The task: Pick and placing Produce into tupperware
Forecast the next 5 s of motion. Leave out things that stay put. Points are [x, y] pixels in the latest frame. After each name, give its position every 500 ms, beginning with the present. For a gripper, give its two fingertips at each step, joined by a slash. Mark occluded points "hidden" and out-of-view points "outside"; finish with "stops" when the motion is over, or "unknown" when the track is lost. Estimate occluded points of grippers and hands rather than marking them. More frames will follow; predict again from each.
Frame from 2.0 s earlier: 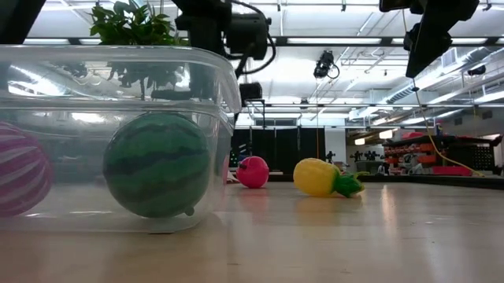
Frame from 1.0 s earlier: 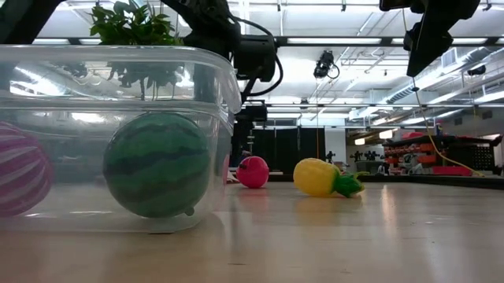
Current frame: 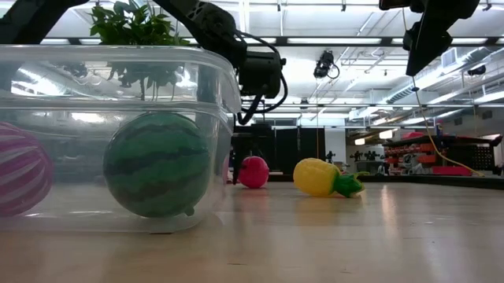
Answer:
red toy bell pepper: hidden hidden [234, 167] [219, 127] [191, 45] [140, 6] [116, 15] [82, 59] [90, 165] [90, 170] [90, 170]
robot's left gripper: [194, 185]/[232, 185] [200, 185]/[228, 185] [208, 180]/[236, 178] [208, 122]/[237, 115] [184, 69]/[220, 52] [116, 23]/outside [102, 64]/[168, 36] [68, 81]/[134, 61] [65, 88]/[138, 67] [127, 98]/[183, 79] [201, 78]/[240, 52]

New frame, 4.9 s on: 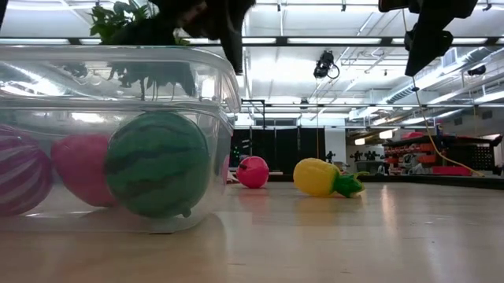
robot's left gripper: [194, 98]/[238, 75] [205, 4]/outside outside outside outside outside outside [187, 61]/[187, 61] [175, 110]/[175, 110] [167, 117]/[167, 115] [163, 121]/[163, 120]
robot's right gripper: [414, 53]/[409, 77] [383, 55]/[385, 79] [363, 58]/[369, 80] [354, 62]/[363, 83] [361, 56]/[367, 81] [366, 55]/[373, 81] [368, 56]/[375, 82] [362, 55]/[370, 81] [337, 55]/[351, 80] [339, 101]/[352, 121] [339, 135]/[346, 144]

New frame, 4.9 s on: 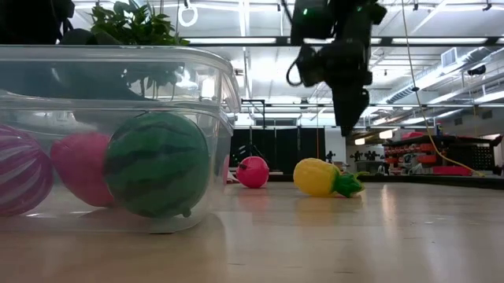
red toy strawberry: [336, 175] [336, 175] [336, 175] [336, 175] [336, 175] [337, 175] [338, 175] [335, 156] [338, 73] [388, 11] hidden
robot's right gripper: [338, 125]/[344, 136] [346, 159]/[352, 165] [348, 166]/[355, 171] [338, 166]/[349, 171] [341, 182]/[355, 185] [341, 190]/[355, 191] [343, 190]/[352, 191] [336, 169]/[345, 172] [334, 74]/[339, 85] outside/[392, 24] outside/[371, 6]

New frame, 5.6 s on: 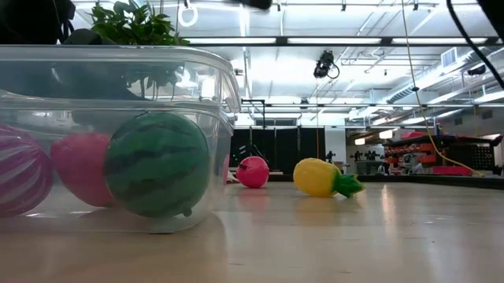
red toy strawberry: hidden [176, 16] [156, 6] [152, 19] [167, 50] [176, 68] hidden hidden hidden hidden hidden
robot's left gripper: [163, 124]/[163, 121] [160, 132]/[160, 130] stops
robot's right gripper: outside outside/[187, 29] outside/[152, 26] outside/[135, 2] [166, 55]/[177, 78] [168, 63]/[182, 87] [209, 70]/[219, 92] [252, 80]/[262, 93] [293, 125]/[302, 131] [342, 119]/[352, 130] [310, 110]/[322, 130]

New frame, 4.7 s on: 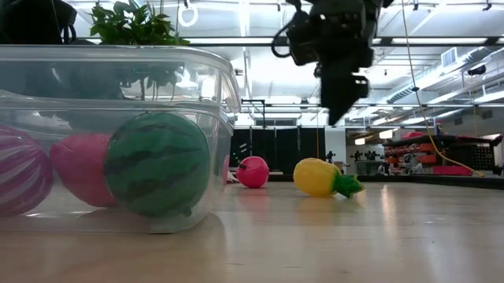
yellow toy pineapple: [327, 178] [327, 178] [327, 178] [327, 178] [329, 178] [291, 98] [327, 12] hidden hidden hidden [97, 7]
robot's right gripper: [324, 109]/[332, 125] [309, 124]/[321, 142] [312, 164]/[320, 171] [311, 181]/[320, 184] [314, 181]/[319, 183] [281, 101]/[288, 114] outside/[303, 26] outside/[362, 1] outside outside/[135, 7] outside

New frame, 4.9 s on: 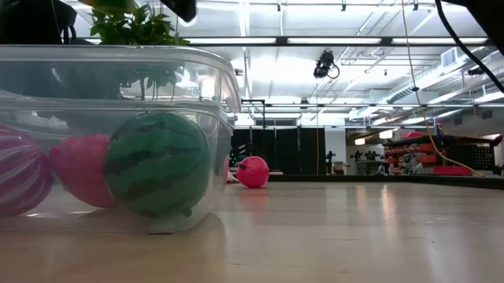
yellow toy pineapple: [109, 0] [49, 36] [39, 35] [37, 31] [47, 38] [63, 80] [78, 142] stops
robot's right gripper: outside [36, 12]/[72, 48] outside/[50, 25] outside/[59, 34] [25, 13]/[71, 47] [29, 19]/[76, 56] [37, 22]/[84, 59] [233, 25]/[238, 41] [340, 60]/[345, 72] [346, 89]/[359, 102] [320, 96]/[329, 108]

